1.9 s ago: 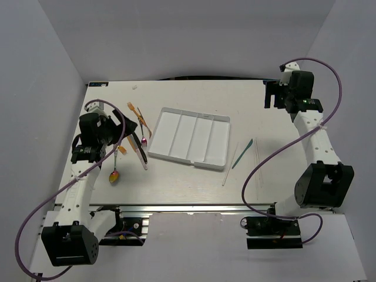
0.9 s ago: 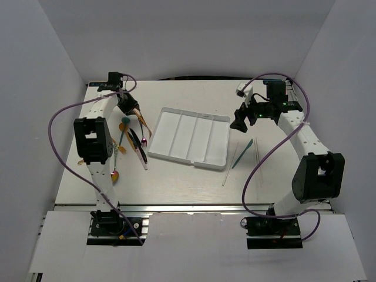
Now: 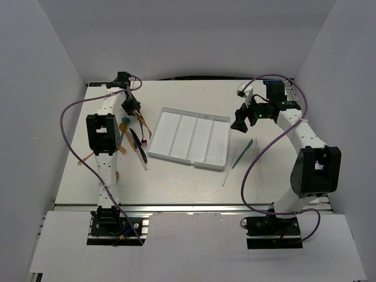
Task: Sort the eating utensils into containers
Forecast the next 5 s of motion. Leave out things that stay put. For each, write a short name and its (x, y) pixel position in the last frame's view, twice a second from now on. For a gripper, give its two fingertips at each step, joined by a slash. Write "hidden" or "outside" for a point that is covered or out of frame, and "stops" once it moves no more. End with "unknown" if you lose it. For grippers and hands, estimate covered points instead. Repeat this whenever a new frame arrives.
orange plastic fork: (138, 115) (139, 115) (145, 106) (161, 129) (167, 136) stops
robot's left gripper: (135, 115)/(138, 113) (136, 114)/(136, 114) (145, 106)/(145, 106) (164, 127)/(165, 127) (157, 125)/(170, 124) (122, 134)/(134, 126) (118, 152)/(128, 142) (117, 159)/(127, 149) (116, 162)/(126, 152) (118, 159)/(127, 148) (116, 140)/(125, 132)
robot's right gripper: (231, 127)/(239, 114) (233, 126)/(241, 114) (232, 127)/(239, 114) (231, 131)/(237, 118) (228, 136)/(233, 124) (184, 128)/(190, 117) (146, 123)/(156, 114) (144, 127)/(154, 119) (144, 128)/(152, 120) (136, 121)/(144, 110) (180, 101)/(186, 86)

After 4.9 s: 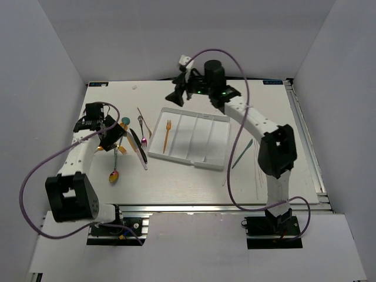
copper metal fork: (145, 123) (145, 123) (145, 123) (145, 123) (146, 123) (147, 123) (149, 116) (155, 111) (165, 123) (172, 133) (172, 133)
robot's left gripper: (116, 145)/(125, 136) (141, 119)/(148, 114) (148, 122)/(154, 118) (147, 124)/(151, 122) (145, 126)/(149, 124) (147, 128)/(150, 127) (149, 124)/(149, 124) (160, 111)/(160, 111) (167, 131)/(170, 131) (156, 127)/(162, 125) (142, 128)/(147, 126)
robot's right gripper: (165, 98)/(172, 83) (201, 115)/(208, 101) (209, 114)/(216, 100) (209, 114)/(217, 100) (210, 115)/(218, 102) (211, 115)/(219, 101) (212, 114)/(220, 101) (213, 114)/(221, 101) (216, 116)/(224, 102) (217, 119)/(225, 105) (217, 121)/(225, 107)

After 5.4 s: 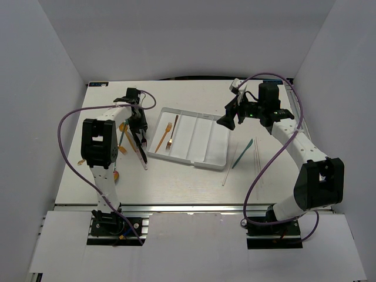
orange plastic fork: (164, 137) (164, 137) (164, 137) (162, 135) (158, 130) (160, 139) stops
ornate iridescent fork: (142, 132) (142, 131) (146, 127) (157, 122) (166, 131) (163, 129) stops
orange plastic fork: (116, 143) (116, 143) (116, 143) (116, 143) (116, 143) (116, 143) (116, 143) (116, 143) (116, 143) (128, 137) (147, 129)
robot's left gripper: (140, 132)/(145, 131) (141, 132)/(143, 131) (142, 126)/(142, 126) (161, 119)/(161, 119) (162, 126)/(168, 124) (119, 130)/(122, 127) (117, 135)/(121, 132) (111, 140)/(116, 136) (112, 141)/(115, 138) (115, 138)/(115, 137) (122, 115)/(122, 115)

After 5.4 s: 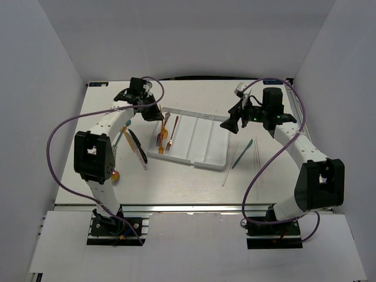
orange plastic fork: (163, 123) (166, 133) (165, 136) stops
teal plastic knife: (243, 153) (243, 153) (243, 153) (243, 153) (243, 153) (243, 154) (243, 155) (248, 147) (217, 138) (188, 133) (186, 139)
robot's left gripper: (162, 118)/(162, 118) (166, 127)/(166, 127) (163, 127)/(169, 126) (144, 134)/(157, 131) (125, 140)/(138, 134) (123, 141)/(137, 134) (123, 143)/(136, 135) (123, 145)/(136, 136) (124, 144)/(137, 136) (126, 153)/(139, 144) (125, 155)/(138, 146)
robot's right gripper: (220, 124)/(228, 112) (221, 127)/(229, 114) (226, 139)/(230, 123) (242, 162)/(234, 147) (245, 160)/(239, 150) (245, 158)/(242, 153) (244, 156)/(244, 156) (249, 148)/(249, 148) (219, 135)/(219, 134) (189, 131)/(189, 131) (188, 136)/(181, 130)

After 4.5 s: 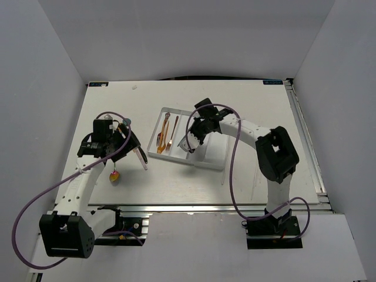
robot's left gripper: (126, 153)/(139, 144) (125, 155)/(138, 146) (125, 158)/(136, 150) (121, 141)/(129, 135) (119, 141)/(125, 137) (129, 154)/(135, 150) (136, 156)/(141, 151) (137, 156)/(142, 152) (136, 157)/(141, 154) (137, 156)/(139, 155) (137, 156)/(138, 156)
robot's right gripper: (189, 131)/(189, 131) (188, 136)/(181, 130) (192, 116)/(190, 106) (207, 117)/(208, 111) (216, 116)/(217, 112) stops

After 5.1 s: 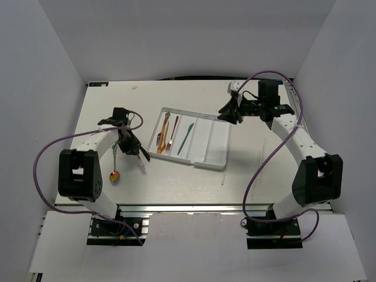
pink-handled knife: (136, 150) (162, 130) (181, 124) (186, 138) (189, 139) stops
black knife: (140, 146) (140, 146) (140, 146) (140, 146) (140, 146) (140, 146) (151, 139) (163, 132) (175, 125) (182, 130) (186, 137)
robot's left gripper: (137, 153)/(138, 153) (159, 133)/(160, 132) (180, 133)/(181, 133) (173, 135)/(180, 134) (142, 144)/(145, 142) (140, 153)/(144, 151) (141, 151)/(144, 149) (140, 146)/(142, 145) (171, 132)/(173, 132) (181, 138)/(185, 138) (176, 133)/(184, 132)
robot's right gripper: (217, 117)/(219, 112) (217, 117)/(219, 112) (218, 121)/(219, 115) (218, 121)/(219, 116) (218, 124)/(220, 119) (218, 127)/(220, 121) (219, 127)/(220, 122) (219, 127)/(220, 122) (219, 128)/(220, 123) (226, 132)/(228, 127) (241, 148)/(246, 145)

